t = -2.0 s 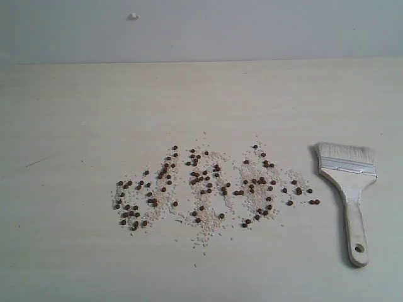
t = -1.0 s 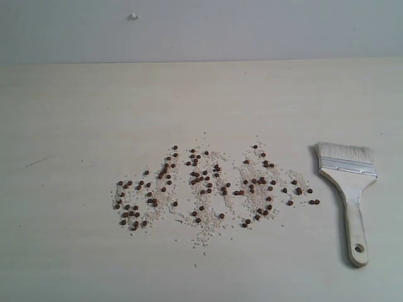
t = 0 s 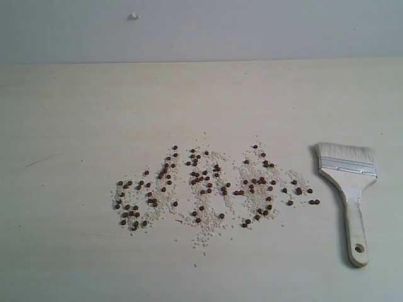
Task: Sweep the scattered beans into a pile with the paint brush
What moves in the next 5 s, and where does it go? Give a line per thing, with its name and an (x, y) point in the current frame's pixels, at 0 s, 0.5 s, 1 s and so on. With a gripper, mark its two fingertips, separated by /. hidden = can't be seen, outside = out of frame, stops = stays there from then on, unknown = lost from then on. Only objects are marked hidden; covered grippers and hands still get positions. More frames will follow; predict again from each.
robot's right gripper: outside (394, 15)/(394, 15) (394, 88)/(394, 88) (383, 119)/(391, 119) (354, 169)/(385, 172) (351, 180)/(382, 186) (368, 91)/(397, 96) outside outside outside (367, 175)/outside

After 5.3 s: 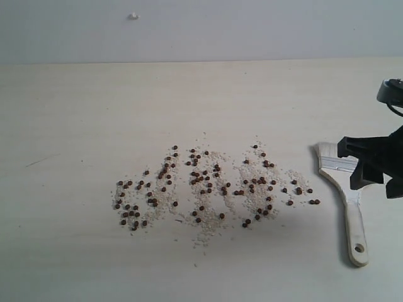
wooden paint brush: (350, 191) (350, 191) (350, 191) (351, 189) (352, 187) (354, 185) (362, 175) (371, 162) (353, 165) (325, 162) (297, 155)
robot's right gripper: (353, 182)/(390, 191) (339, 199)/(372, 206) (340, 201)/(373, 206) (335, 201)/(369, 208) (347, 202)/(368, 204) (351, 194)/(372, 195) (365, 183)/(385, 180) (381, 175)/(402, 171) (362, 185)/(382, 181) (334, 181)/(351, 178) (290, 170)/(305, 166)

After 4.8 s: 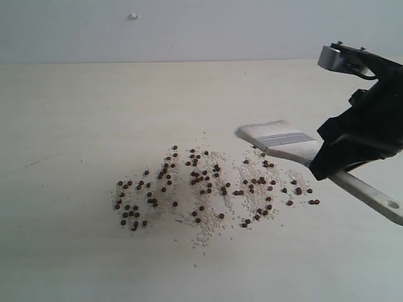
wooden paint brush: (307, 158) (281, 150) (266, 135) (250, 127) (238, 122) (233, 119) (231, 118) (231, 117) (227, 115) (227, 106) (232, 78)
robot's left gripper: outside outside (148, 70)/(147, 94) (180, 118)/(167, 142) (199, 97)/(188, 127) (210, 92)/(201, 121) (216, 97)/(209, 117) (213, 102)/(210, 111) (209, 100)/(205, 109) (204, 98)/(203, 108) (208, 85)/(211, 93)
robot's right gripper: (313, 174)/(329, 171) (283, 163)/(298, 159) (269, 150)/(284, 148) (252, 140)/(266, 138) (237, 132)/(250, 132) (235, 130)/(248, 130) (234, 130)/(247, 130) (234, 129)/(247, 129) (228, 127)/(250, 127) (269, 67)/(293, 62) outside

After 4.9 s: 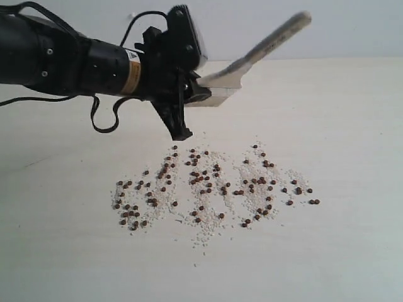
wooden paint brush: (232, 73) (232, 99) (219, 111) (202, 105) (202, 106) (197, 112) (193, 116) (192, 118) (192, 118) (193, 117) (194, 113)
robot's left gripper: (209, 85)/(212, 94) (222, 113)/(222, 119) (210, 135)/(210, 140) (193, 122)/(193, 127) (193, 122)/(193, 128) (192, 136)/(192, 142) (185, 133)/(185, 139) (185, 136)/(185, 142) stops
robot's right gripper: outside (319, 126)/(319, 126) (277, 88)/(277, 88) (269, 68)/(269, 68) (261, 74)/(266, 70) (247, 80)/(259, 71) (220, 75)/(232, 61) (195, 48)/(207, 29) (193, 46)/(206, 34) (177, 51)/(188, 38) (175, 45)/(185, 38)

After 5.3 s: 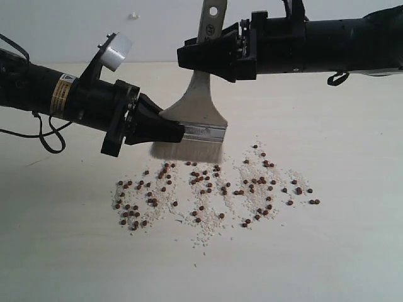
wooden paint brush: (195, 111) (196, 99) (196, 87) (196, 89) (196, 91) (200, 93) (250, 81) (300, 68) (349, 95) (367, 144) (364, 165)
robot's left gripper: (187, 129)/(187, 135) (192, 112)/(193, 117) (192, 107)/(193, 112) (192, 108)/(193, 114) (192, 110)/(193, 116) (191, 104)/(195, 126) (154, 108)/(161, 123) (131, 115)/(140, 109) (134, 119)/(135, 117) (120, 154)/(120, 153) (21, 147)/(21, 147)
robot's right gripper: (176, 59)/(184, 51) (171, 25)/(179, 19) (170, 18)/(178, 12) (169, 12)/(178, 6) (171, 11)/(174, 9) (172, 12)/(174, 10) outside outside outside (398, 36)/outside (390, 53)/(396, 52)

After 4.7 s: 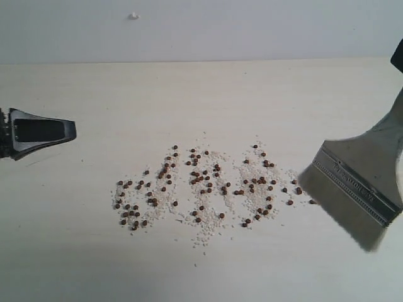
wooden paint brush: (366, 163) (363, 165) (361, 161) (362, 145) (367, 123) (347, 142) (337, 121) (279, 123) (189, 142) (119, 160) (130, 176)
robot's left gripper: (84, 133)/(84, 133) outside outside stops
robot's right gripper: (394, 50)/(400, 49) (389, 53)/(396, 52) (375, 57)/(382, 57) outside outside (330, 56)/(336, 57) (377, 50)/(385, 51) outside/(331, 2) (192, 58)/(198, 61) (140, 99)/(146, 101) (150, 116)/(156, 118)

